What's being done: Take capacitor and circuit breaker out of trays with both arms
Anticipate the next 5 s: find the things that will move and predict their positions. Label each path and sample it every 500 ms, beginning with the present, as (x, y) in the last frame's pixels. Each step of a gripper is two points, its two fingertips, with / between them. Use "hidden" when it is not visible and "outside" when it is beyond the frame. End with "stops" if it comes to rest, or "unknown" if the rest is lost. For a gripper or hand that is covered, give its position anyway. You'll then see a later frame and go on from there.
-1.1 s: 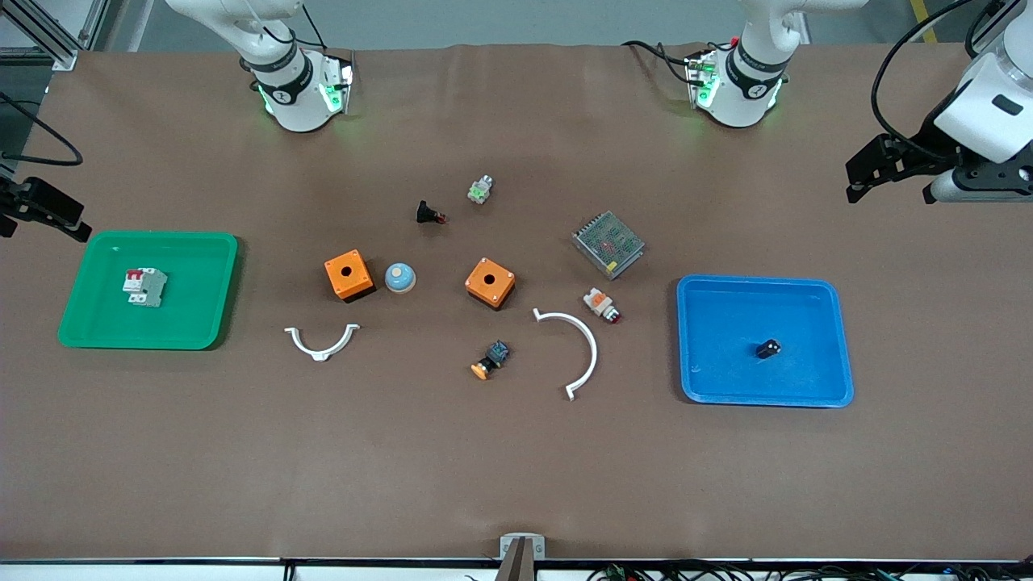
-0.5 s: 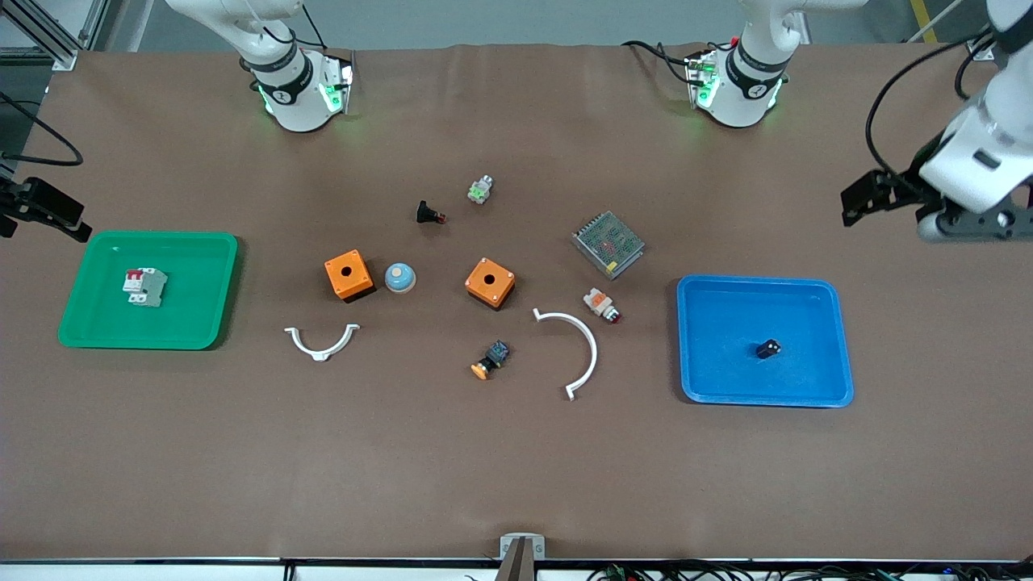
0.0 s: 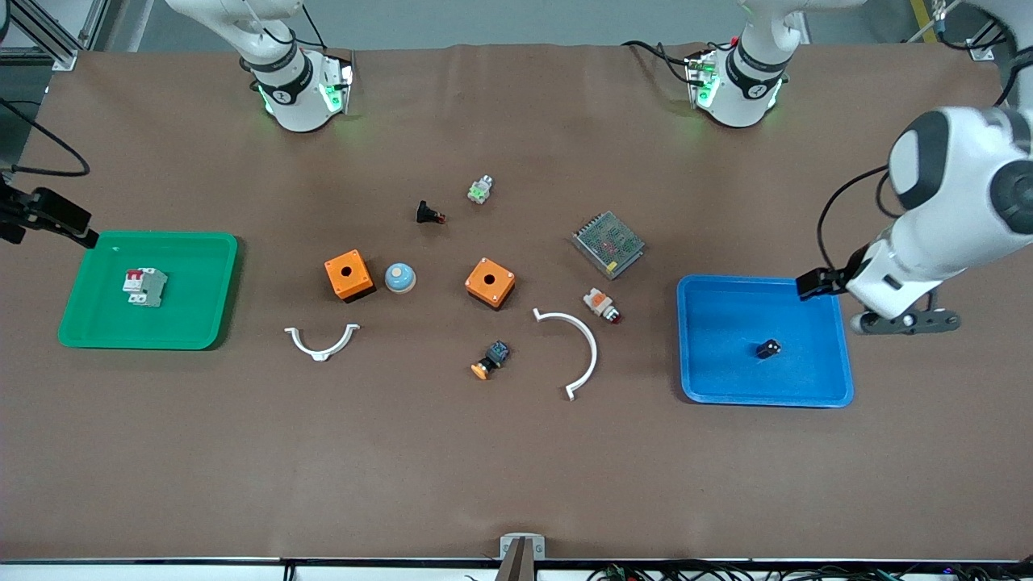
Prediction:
white and red circuit breaker: (144, 286) (144, 286) (144, 286) (144, 286) (144, 286) (146, 286) (156, 285) (194, 279) (231, 273) (360, 278) (412, 287)
small black capacitor: (768, 349) (768, 349) (768, 349) (768, 349) (768, 349) (742, 343) (665, 318) hidden hidden hidden (563, 274)
robot's left gripper: (804, 295)/(858, 293) (763, 329)/(804, 328) (753, 345)/(785, 345) (755, 349)/(779, 349) (760, 350)/(775, 350) (742, 350)/(759, 349) (642, 315)/(658, 313) (578, 282)/(593, 278) (554, 275)/(568, 271) (549, 290)/(581, 279) (650, 347)/(699, 327)
robot's right gripper: (23, 237)/(92, 242) (85, 289)/(144, 293) (67, 305)/(118, 306) (71, 284)/(114, 285) (107, 284)/(147, 285) (121, 283)/(149, 283) (130, 283)/(147, 283) (112, 277)/(131, 276) (208, 270)/(230, 271) (345, 271)/(365, 272) (399, 283)/(418, 284)

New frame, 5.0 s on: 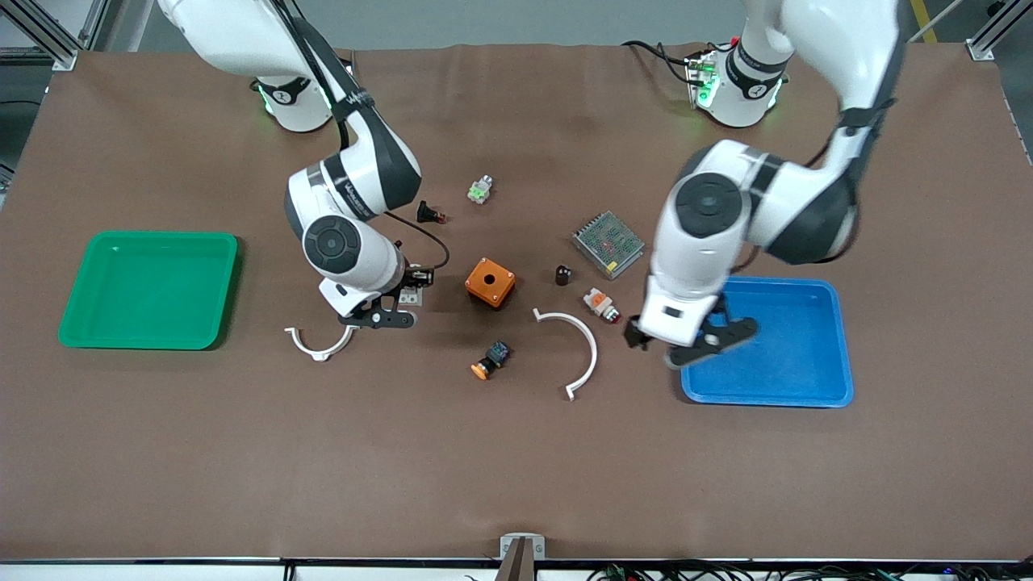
robot's left gripper: (645, 345)/(694, 326) (775, 345)/(836, 332) (867, 281)/(933, 275) (866, 223)/(930, 219) (853, 206)/(918, 203) (848, 204)/(914, 202) (852, 201)/(920, 199) (848, 199)/(917, 199) (850, 198)/(920, 198) (857, 199)/(927, 198) (857, 199)/(928, 197)
robot's right gripper: (398, 282)/(417, 283) (414, 287)/(432, 288) (416, 292)/(433, 293) (379, 269)/(421, 272) (225, 231)/(272, 234) (128, 232)/(179, 233) (43, 209)/(109, 210) (24, 211)/(92, 212) (26, 224)/(94, 225) stops

